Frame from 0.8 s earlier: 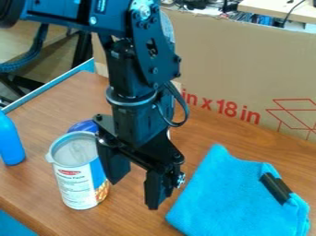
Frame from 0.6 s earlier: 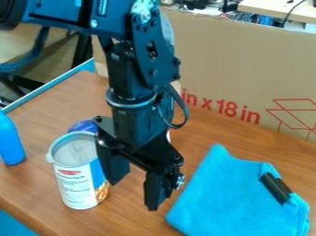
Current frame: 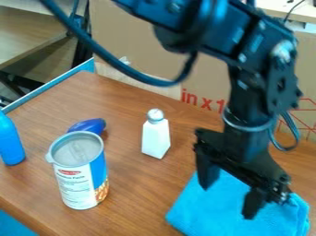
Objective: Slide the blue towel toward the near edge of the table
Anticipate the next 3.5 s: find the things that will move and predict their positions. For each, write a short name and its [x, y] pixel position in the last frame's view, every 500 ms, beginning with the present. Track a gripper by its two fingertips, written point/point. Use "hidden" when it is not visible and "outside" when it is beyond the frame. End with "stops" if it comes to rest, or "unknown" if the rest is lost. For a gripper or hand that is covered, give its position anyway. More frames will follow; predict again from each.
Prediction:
blue towel: [241, 203] [241, 203] [241, 203] [233, 214] [225, 225] [218, 231] [212, 234] [212, 234]
black robot gripper: [205, 189]/[247, 218] [217, 197]/[258, 221] [219, 202]/[257, 220] [208, 219]/[248, 228] [198, 234]/[239, 234] [193, 234]/[234, 234] [198, 234]/[244, 234] [185, 191]/[234, 214]

